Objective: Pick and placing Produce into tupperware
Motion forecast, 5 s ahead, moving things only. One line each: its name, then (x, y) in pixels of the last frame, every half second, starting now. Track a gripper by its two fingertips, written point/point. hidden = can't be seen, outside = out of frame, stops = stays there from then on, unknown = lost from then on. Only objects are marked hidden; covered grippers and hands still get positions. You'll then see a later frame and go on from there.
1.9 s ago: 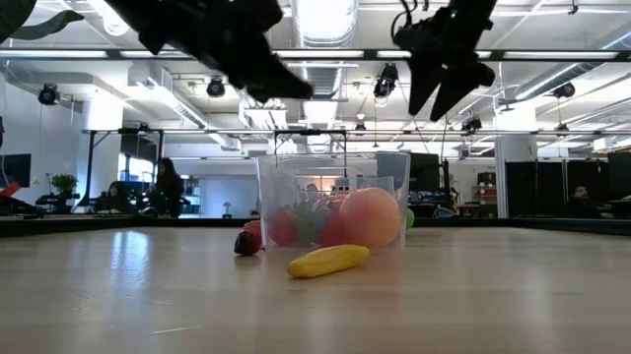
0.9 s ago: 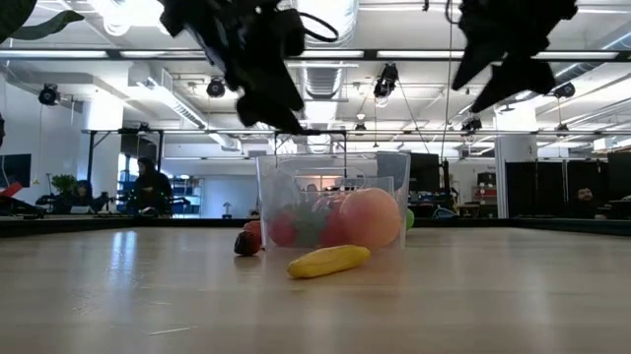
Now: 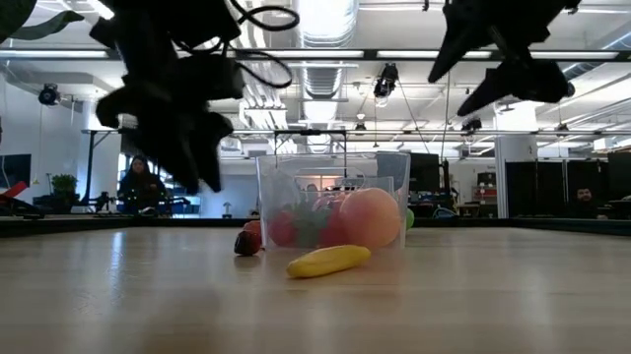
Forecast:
red strawberry: (255, 232) (255, 232) (255, 232) (255, 232) (256, 232) (256, 218) (277, 158) (319, 109) (331, 146) (326, 188) (324, 205)
robot's left gripper: (220, 190)/(201, 192) (258, 193)/(246, 197) (262, 224)/(251, 230) (259, 237)/(246, 245) (256, 239)/(249, 243) (256, 234)/(251, 238) (270, 164)/(268, 166) (329, 121)/(332, 118) (303, 149)/(307, 146) (234, 150)/(225, 149) (197, 133)/(188, 124)
robot's right gripper: (431, 85)/(456, 113) (422, 65)/(446, 92) (431, 78)/(454, 101) (433, 81)/(456, 104) (434, 83)/(457, 105) (433, 83)/(456, 105) (432, 84)/(455, 105) (432, 84)/(455, 105) (438, 82)/(461, 106) (470, 115)/(476, 150) (406, 106)/(441, 143)

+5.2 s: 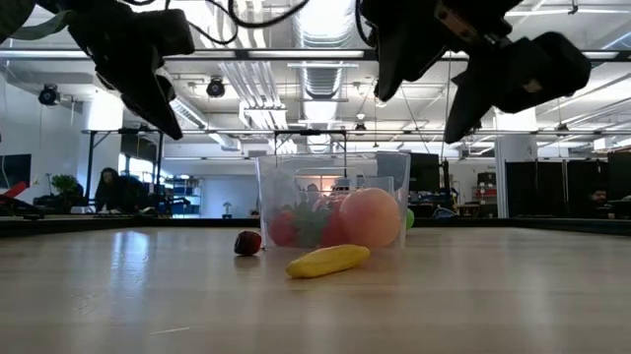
robot's left gripper: (180, 135)/(172, 123) (150, 137)/(147, 116) (134, 142)/(120, 127) (135, 137)/(113, 125) (129, 125)/(105, 112) (131, 113)/(105, 98) (131, 109)/(105, 94) (131, 109)/(104, 94) (132, 111)/(106, 96) stops
robot's right gripper: (394, 99)/(449, 137) (340, 104)/(404, 146) (287, 212)/(358, 247) (256, 219)/(319, 240) (287, 215)/(355, 228) (301, 248)/(366, 258) (318, 253)/(360, 259) (333, 253)/(349, 255) (329, 214)/(330, 214) (318, 209)/(359, 215) (321, 243)/(363, 249)

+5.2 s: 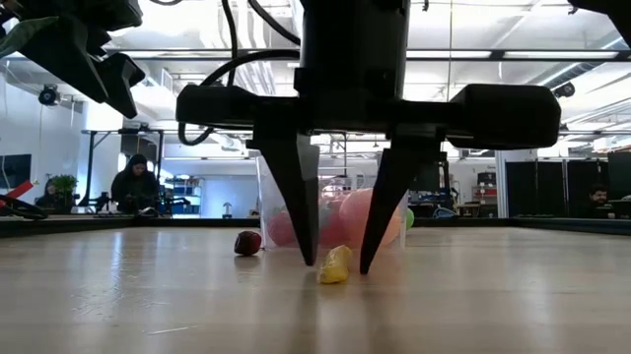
small yellow banana: (335, 265) (328, 203) (321, 142) (336, 105) (302, 206) stops
robot's left gripper: (133, 113)/(106, 99) (132, 115)/(105, 102) (131, 117)/(105, 103) (133, 117)/(108, 105) (129, 129)/(103, 119) (166, 119)/(141, 112) (190, 166)/(166, 150) (232, 187)/(240, 162) (240, 212)/(254, 194) (237, 238)/(255, 224) (240, 247)/(258, 235)
robot's right gripper: (317, 260)/(356, 266) (338, 269)/(352, 271) (309, 221)/(315, 222) (339, 109)/(343, 110) (318, 130)/(345, 134) (319, 83)/(354, 92) (332, 24)/(370, 40) outside outside stops

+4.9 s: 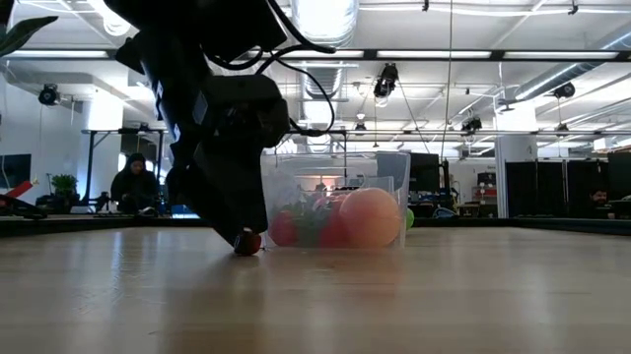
dark red cherry: (247, 243) (243, 243) (230, 237) (217, 231) (204, 225) (284, 128) (299, 165) (290, 220) stops
robot's left gripper: (240, 247)/(258, 234) (238, 249)/(252, 239) (227, 254)/(239, 246) (227, 254)/(233, 250) (205, 233)/(209, 231) (305, 85)/(309, 72) (312, 148)/(323, 132) (294, 117)/(307, 88) (278, 117)/(285, 87) (267, 120)/(270, 99) (277, 135)/(278, 115)
robot's right gripper: outside outside outside outside outside outside outside outside outside (315, 57)/(324, 68) (391, 131)/(398, 136)

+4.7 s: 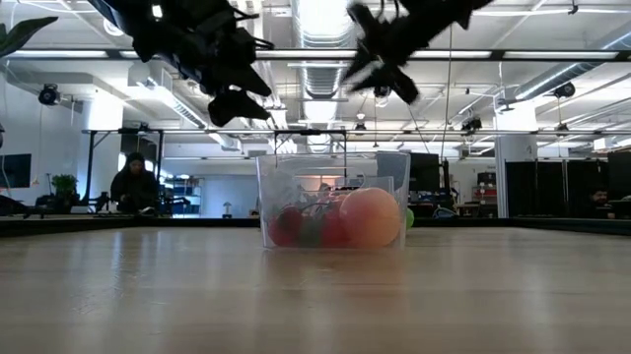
dark red cherry: (290, 220) (290, 220) (290, 220) (290, 220) (290, 220) (290, 220) (290, 220) (294, 222) (303, 224) stops
clear plastic container: (333, 201) (333, 201) (333, 201) (333, 201) (333, 201) (333, 201) (333, 201) (342, 199) (355, 199) stops
robot's left gripper: (268, 116)/(269, 96) (275, 167)/(281, 148) (307, 179)/(316, 161) (295, 185)/(304, 162) (289, 189)/(298, 169) (297, 177)/(304, 167) (298, 195)/(300, 192) (303, 190)/(303, 190) (291, 196)/(291, 196) (293, 155)/(293, 155) (259, 178)/(263, 175)
robot's right gripper: (339, 86)/(344, 92) (408, 148)/(415, 152) (403, 185)/(410, 189) (380, 187)/(387, 191) (371, 181)/(378, 184) (372, 182)/(374, 183) (372, 183)/(374, 183) (372, 183)/(374, 184) (377, 185)/(379, 186) (400, 192)/(405, 194) (394, 199)/(409, 201)

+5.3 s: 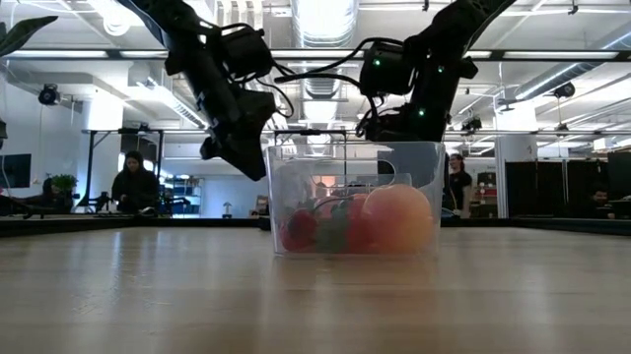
green pear: hidden hidden hidden hidden hidden hidden (355, 112) (330, 157) (314, 196) (314, 202) (314, 202)
robot's left gripper: (258, 178)/(263, 175) (259, 178)/(264, 175) (255, 179)/(261, 177) (254, 180)/(259, 177) (255, 180)/(260, 177) (255, 179)/(261, 176) (256, 179)/(261, 176) (250, 180)/(253, 178) (237, 194)/(239, 191) (264, 180)/(266, 176) (274, 176)/(278, 171)
robot's right gripper: (394, 207)/(405, 206) (391, 206)/(393, 199) (387, 221)/(398, 223) (374, 222)/(384, 223) (388, 232)/(396, 231) (389, 218)/(401, 220) (342, 119)/(356, 136) (327, 110)/(352, 137) (328, 120)/(363, 144) (345, 120)/(375, 133) (366, 152)/(389, 158)

